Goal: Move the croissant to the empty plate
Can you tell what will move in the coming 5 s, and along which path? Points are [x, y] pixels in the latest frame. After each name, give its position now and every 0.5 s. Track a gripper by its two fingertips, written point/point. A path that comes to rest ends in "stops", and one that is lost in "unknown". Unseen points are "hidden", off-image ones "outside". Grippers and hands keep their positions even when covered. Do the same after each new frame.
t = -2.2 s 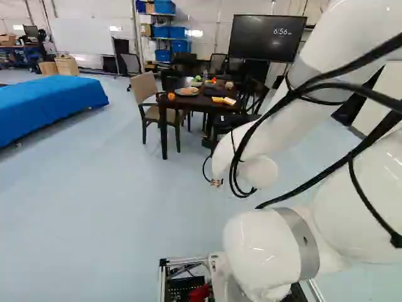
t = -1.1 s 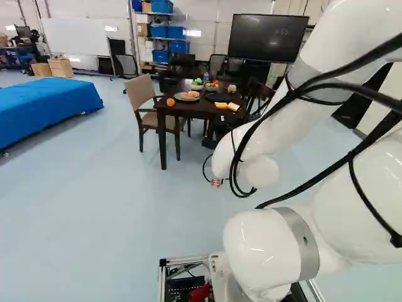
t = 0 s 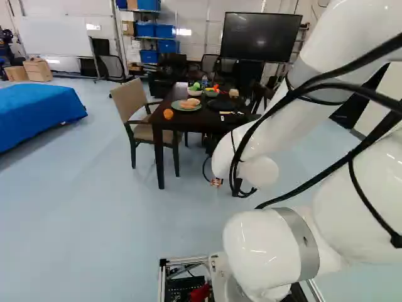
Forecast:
golden croissant: [168, 114] [160, 122] [161, 131] [162, 140] [165, 150] [166, 152] [166, 155] [166, 159] stops

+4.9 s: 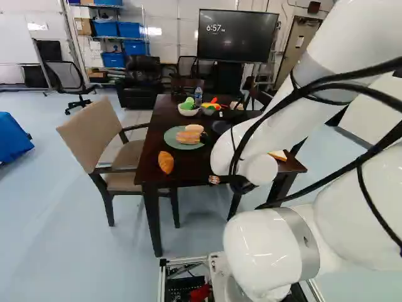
robot's right gripper: [205, 135]/[233, 134] [199, 134]/[226, 133] [192, 134]/[218, 132] [184, 136]/[211, 132] [178, 138]/[205, 133] [175, 141]/[201, 135] [170, 144]/[197, 137] [165, 148]/[193, 140] [162, 154]/[189, 145] [157, 160]/[185, 149] [153, 162]/[181, 150]

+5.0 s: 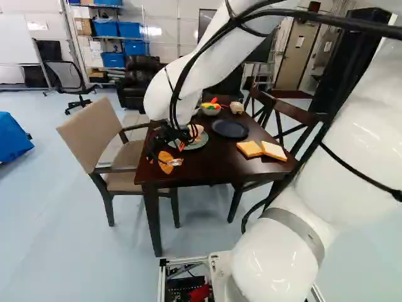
golden croissant: [166, 162] [166, 162] [166, 162] [166, 162] [166, 161] [166, 161] [166, 161] [168, 155] [171, 145] [174, 135] [179, 125]
robot's right gripper: [153, 162]/[181, 151] [153, 167]/[180, 155] [153, 168]/[180, 156] [156, 167]/[176, 159] [159, 165]/[172, 160] [161, 164]/[170, 161] [161, 164]/[170, 161] [163, 160]/[171, 157] [163, 151]/[172, 148] [166, 138]/[174, 136] [173, 126]/[181, 124]

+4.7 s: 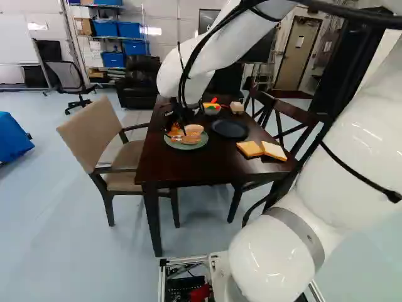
golden croissant: [175, 131] [181, 122] [187, 114] [195, 111] [202, 110] [210, 110] [218, 111] [225, 112] [232, 117] [236, 123] [237, 126]
robot's right gripper: [169, 133]/[177, 131] [174, 121]/[182, 120] [182, 114]/[190, 113] [190, 112]/[198, 111] [199, 110]/[206, 109] [207, 108]/[214, 108] [214, 106]/[221, 107] [222, 111]/[229, 111] [229, 117]/[236, 117] [234, 123]/[241, 124] [234, 125]/[242, 126]

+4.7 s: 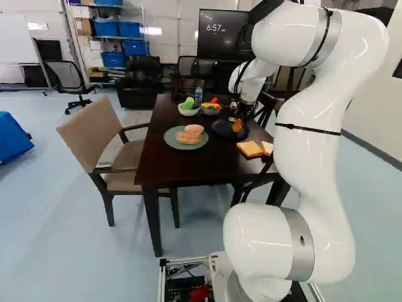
robot's right gripper: [235, 125]/[241, 126] [231, 124]/[245, 126] [226, 121]/[247, 123] [218, 114]/[240, 116] [213, 108]/[235, 110] [213, 108]/[235, 109] [213, 109]/[234, 110] [212, 111]/[234, 112] [210, 115]/[233, 116] [208, 122]/[232, 122] [208, 129]/[233, 129]

